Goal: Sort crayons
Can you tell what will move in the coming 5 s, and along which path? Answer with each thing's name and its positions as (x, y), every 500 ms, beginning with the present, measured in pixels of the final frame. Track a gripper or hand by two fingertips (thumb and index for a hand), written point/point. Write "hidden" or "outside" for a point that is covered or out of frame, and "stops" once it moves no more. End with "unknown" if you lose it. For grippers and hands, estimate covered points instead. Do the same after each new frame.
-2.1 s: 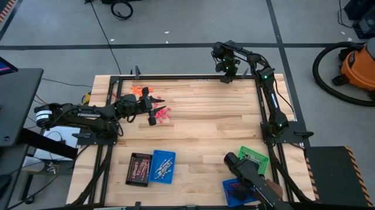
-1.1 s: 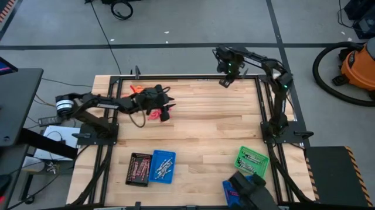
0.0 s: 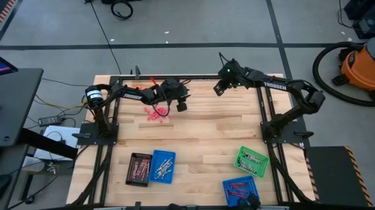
robot's left gripper: (189, 90)/(190, 95) (194, 88)/(195, 93) (194, 86)/(195, 90) (199, 85)/(200, 89) (204, 85)/(204, 89) (201, 82)/(203, 85) (197, 88)/(198, 90) (185, 92)/(185, 94) (179, 92)/(179, 94) stops
robot's right gripper: (216, 85)/(219, 82) (218, 91)/(221, 89) (217, 91)/(220, 89) (221, 92)/(223, 91) (220, 95)/(222, 93) (219, 94)/(221, 92) (211, 91)/(214, 90) (198, 86)/(201, 85) (198, 82)/(201, 81) (199, 81)/(201, 79) (199, 100)/(200, 99)

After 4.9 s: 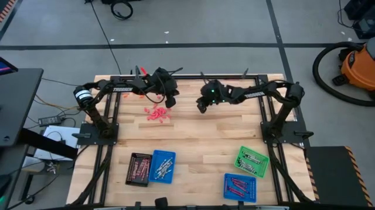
blue basket with red crayons: (240, 188) (240, 187) (240, 185) (241, 183) (244, 182) (247, 181) (250, 181) stops
green basket with crayons: (252, 162) (252, 162) (252, 162) (252, 162) (253, 161) (256, 159) (257, 157) stops
robot's right gripper: (196, 100)/(198, 99) (203, 98)/(205, 96) (201, 91)/(202, 90) (195, 88)/(195, 88) (196, 82)/(197, 81) (200, 79)/(201, 79) (202, 80)/(203, 80) (200, 84)/(200, 84) (203, 79)/(204, 79) (206, 79)/(206, 79) (201, 86)/(201, 86)

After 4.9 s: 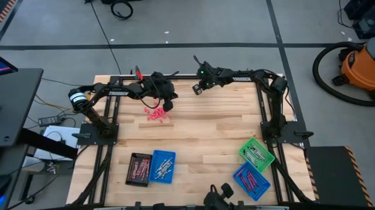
white crayon: hidden hidden hidden hidden (204, 95) (199, 98) (191, 101) (189, 102) (186, 102) (183, 110) (180, 120)
robot's left gripper: (178, 96)/(178, 97) (177, 96)/(178, 97) (178, 99)/(178, 100) (178, 98)/(178, 103) (178, 98)/(178, 103) (179, 98)/(180, 104) (183, 95)/(184, 104) (183, 97)/(184, 102) (183, 102)/(183, 102) (182, 101)/(182, 102) (178, 111)/(178, 112)
robot's right gripper: (200, 85)/(200, 85) (203, 93)/(203, 92) (203, 92)/(205, 88) (205, 96)/(207, 92) (205, 98)/(206, 97) (202, 98)/(202, 97) (192, 101)/(192, 100) (189, 104)/(189, 103) (188, 104)/(189, 103) (192, 99)/(193, 95) (198, 101)/(200, 97)

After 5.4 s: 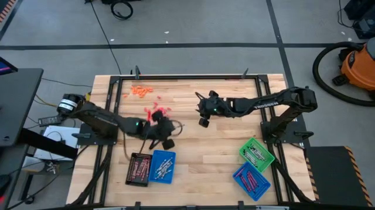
white crayon: (178, 127) (174, 145) (168, 159) (166, 162) stops
robot's left gripper: (175, 126)/(175, 127) (171, 145)/(171, 146) (164, 162)/(165, 163) (162, 163)/(164, 165) (166, 152)/(168, 157) (173, 130)/(173, 136) (173, 117)/(173, 122) (171, 104)/(172, 109) (163, 96)/(165, 102) (160, 93)/(161, 98) (159, 93)/(161, 98)
robot's right gripper: (196, 109)/(198, 105) (194, 117)/(195, 112) (194, 123)/(195, 118) (194, 124)/(195, 119) (195, 120)/(196, 115) (198, 101)/(199, 96) (200, 97)/(203, 93) (205, 93)/(208, 91) (205, 93)/(208, 91) (204, 88)/(207, 86) (208, 84)/(211, 83)

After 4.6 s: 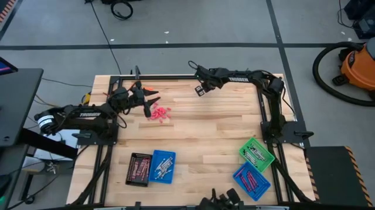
blue basket with red crayons: (252, 181) (252, 181) (252, 181) (252, 181) (252, 181) (252, 181) (252, 181) (255, 180) (257, 180) (257, 180) (261, 184)
human hand: outside outside outside (239, 197)/(247, 192) (240, 197)/(248, 191) (238, 196)/(246, 190) (234, 193)/(244, 187) (235, 191)/(245, 185) (236, 194)/(246, 188) stops
robot's right gripper: (206, 88)/(209, 86) (208, 84)/(211, 82) (215, 82)/(218, 80) (225, 79)/(228, 77) (228, 81)/(230, 79) (225, 82)/(227, 80) (229, 79)/(231, 78) (228, 81)/(229, 81) stops

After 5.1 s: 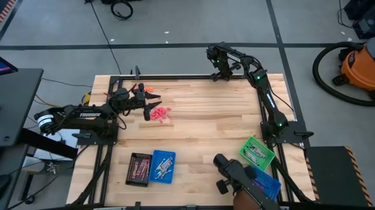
reddish crayon: hidden hidden hidden (229, 79) (229, 79) (228, 82) (226, 88) (220, 90) (210, 87) (203, 84) (209, 84)
robot's right gripper: (227, 81)/(227, 81) (218, 80)/(218, 80) (222, 78)/(222, 78) (223, 88)/(223, 88) (226, 80)/(226, 80) (227, 87)/(227, 87) (223, 88)/(224, 87) (222, 94)/(224, 91) (223, 100)/(225, 96) stops

